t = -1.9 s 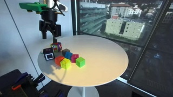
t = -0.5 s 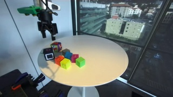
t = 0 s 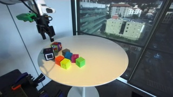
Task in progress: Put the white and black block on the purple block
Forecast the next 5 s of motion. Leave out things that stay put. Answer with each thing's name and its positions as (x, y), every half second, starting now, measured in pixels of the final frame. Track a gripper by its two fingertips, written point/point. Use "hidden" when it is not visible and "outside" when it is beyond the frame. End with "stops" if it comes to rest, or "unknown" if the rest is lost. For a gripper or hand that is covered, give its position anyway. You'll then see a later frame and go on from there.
gripper: (52, 42)/(45, 40) (50, 46)/(44, 43) (49, 49)/(43, 46) (49, 50)/(44, 46) (49, 50)/(44, 46) (49, 50)/(45, 46) (48, 50)/(44, 46) (48, 50)/(45, 47) (49, 50)/(46, 46) (49, 51)/(47, 47) (51, 51)/(48, 48)

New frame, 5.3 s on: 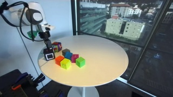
black and white soft block: (49, 54) (49, 54) (50, 54) (51, 54) (53, 51) (55, 48) (60, 47) (65, 46) (70, 46) (73, 49) (76, 51)
gripper: (51, 51)/(49, 48) (52, 52)/(49, 49) (52, 53)/(50, 50) (53, 52)/(52, 51) (54, 49)/(53, 49) (56, 45)/(55, 45) (60, 43)/(59, 43) (67, 43)/(66, 43) (71, 44)/(70, 44) (75, 47)/(75, 46) (77, 49)/(77, 49)

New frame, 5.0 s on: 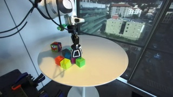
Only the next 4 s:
gripper: (77, 49)/(77, 49) (77, 49)/(75, 48) (77, 45)/(74, 43) (75, 40)/(72, 38) (69, 37)/(64, 36) (62, 35)/(55, 34) (55, 32)/(48, 30) (51, 25)/(44, 24) (48, 21)/(40, 20)

